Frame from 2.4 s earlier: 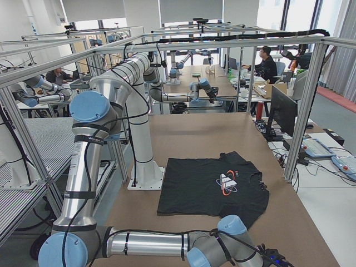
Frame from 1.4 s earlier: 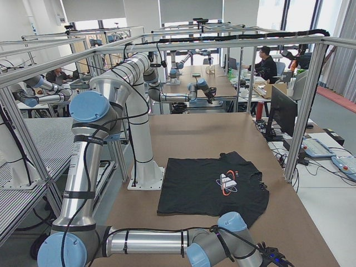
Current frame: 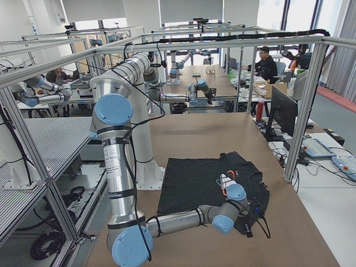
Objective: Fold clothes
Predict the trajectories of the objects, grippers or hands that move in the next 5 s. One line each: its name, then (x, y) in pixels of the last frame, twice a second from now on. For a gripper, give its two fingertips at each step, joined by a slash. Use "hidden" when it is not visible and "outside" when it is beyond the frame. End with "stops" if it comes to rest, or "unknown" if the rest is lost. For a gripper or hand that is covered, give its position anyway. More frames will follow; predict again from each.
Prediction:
left gripper: (248, 238)/(252, 236) (244, 238)/(247, 238) (242, 231)/(245, 231) (240, 222)/(243, 222) (238, 213)/(240, 213) (236, 201)/(238, 201) (233, 199)/(236, 199) (230, 200)/(233, 199) (225, 206)/(229, 205) (219, 209)/(223, 208) (212, 211)/(216, 210)
right gripper: (209, 105)/(212, 104) (209, 105)/(212, 104) (209, 105)/(212, 104) (209, 105)/(212, 104) (209, 105)/(212, 104) (209, 105)/(212, 104) (210, 106)/(213, 105) (211, 107)/(213, 106) (216, 115)/(219, 114) (223, 124)/(226, 124) (229, 134)/(232, 133)

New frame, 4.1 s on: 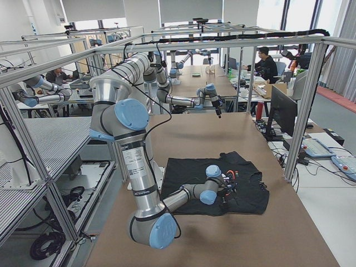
left gripper: (224, 208)/(228, 207) (217, 210)/(221, 209) (210, 212)/(214, 211) (206, 213)/(210, 212) (206, 213)/(210, 212) (206, 213)/(210, 212) (206, 213)/(209, 212) (206, 215)/(210, 213) (207, 216)/(211, 215) stops
right gripper: (219, 118)/(221, 117) (225, 127)/(227, 127) (231, 136)/(233, 136) (234, 144)/(236, 144) (233, 149)/(235, 149) (233, 151)/(235, 151) (234, 150)/(236, 150) (234, 153)/(236, 152) (234, 157)/(235, 157) (233, 162)/(235, 162) (228, 164)/(230, 164)

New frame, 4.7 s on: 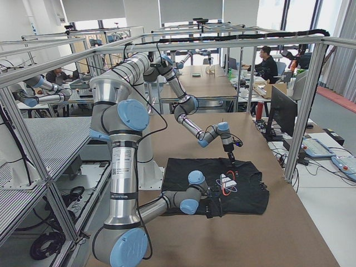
left gripper: (208, 219)/(212, 217) (207, 217)/(211, 216) (207, 216)/(210, 215) (206, 215)/(209, 214) (186, 215)/(190, 213) (170, 214)/(174, 213) (156, 213)/(160, 212) (154, 211)/(158, 210) (155, 208)/(158, 207) stops
right gripper: (233, 165)/(234, 164) (225, 164)/(227, 163) (217, 163)/(219, 162) (209, 162)/(212, 161) (196, 158)/(199, 157) (191, 156)/(194, 155) (189, 155)/(192, 154) (187, 155)/(190, 155) (184, 156)/(187, 156) (180, 157)/(183, 157) (176, 158)/(178, 157)

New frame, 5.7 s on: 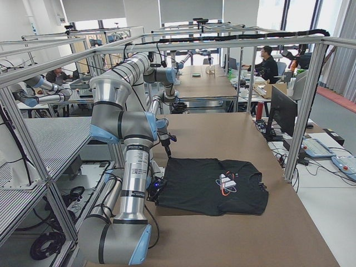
black T-shirt: (212, 186) (212, 186) (211, 186) (215, 185) (219, 185) (224, 185) (229, 185) (231, 184) (233, 184) stops
left gripper: (155, 205)/(157, 205) (155, 205)/(157, 204) (155, 204)/(157, 204) (169, 201)/(171, 200) (185, 196)/(187, 196) (201, 192)/(203, 192) (217, 194)/(219, 194) (232, 194)/(234, 193) (245, 194)/(247, 193) (252, 198)/(254, 198) (257, 201)/(260, 200)
right gripper: (169, 159)/(171, 158) (168, 158)/(170, 157) (167, 156)/(169, 156) (176, 151)/(177, 150) (187, 146)/(188, 145) (198, 140)/(199, 140) (204, 138)/(205, 137) (211, 138)/(213, 137) (218, 138)/(220, 138) (227, 143)/(229, 142) (234, 146)/(237, 145)

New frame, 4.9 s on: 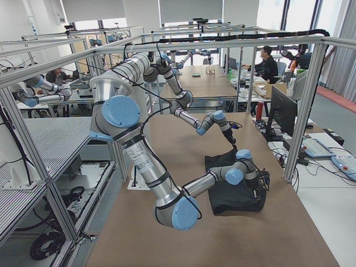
black T-shirt: (235, 184) (235, 185) (236, 185) (236, 185) (236, 185) (236, 185) (236, 185) (235, 186) (223, 188) (207, 193) (201, 194)
left gripper: (258, 201)/(260, 201) (256, 200)/(259, 199) (253, 198)/(257, 197) (231, 202)/(236, 203) (210, 206)/(215, 208) (210, 210)/(215, 211) (211, 211)/(215, 213) (210, 210)/(213, 211) (200, 203)/(203, 204) (185, 194)/(188, 195) (183, 191)/(186, 192)
right gripper: (234, 146)/(236, 145) (235, 146)/(238, 145) (236, 146)/(240, 145) (237, 147)/(241, 145) (238, 147)/(241, 146) (238, 147)/(242, 146) (238, 148)/(242, 146) (239, 148)/(243, 147) (239, 148)/(243, 147) (239, 148)/(243, 147) (230, 151)/(234, 150)

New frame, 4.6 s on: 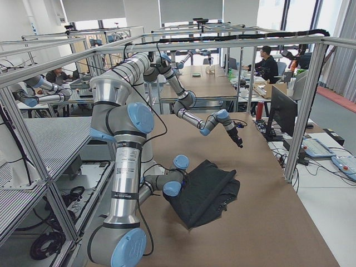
black T-shirt: (203, 194) (200, 194) (197, 195) (195, 195) (195, 195) (197, 194) (204, 190) (212, 186) (218, 183) (223, 183) (224, 184)
left gripper: (182, 192)/(185, 192) (183, 191)/(186, 192) (184, 191)/(188, 192) (185, 190)/(189, 191) (185, 191)/(190, 192) (186, 191)/(190, 192) (185, 190)/(189, 191) (185, 190)/(188, 191) (185, 190)/(188, 190) (185, 190)/(188, 190) (188, 188)/(192, 189)
right gripper: (239, 148)/(243, 147) (227, 151)/(232, 151) (215, 155)/(220, 155) (207, 158)/(212, 159) (204, 160)/(209, 162) (205, 162)/(210, 163) (218, 160)/(222, 160) (231, 158)/(234, 158) (242, 157)/(244, 157) (250, 159)/(252, 158) (251, 158)/(255, 158)

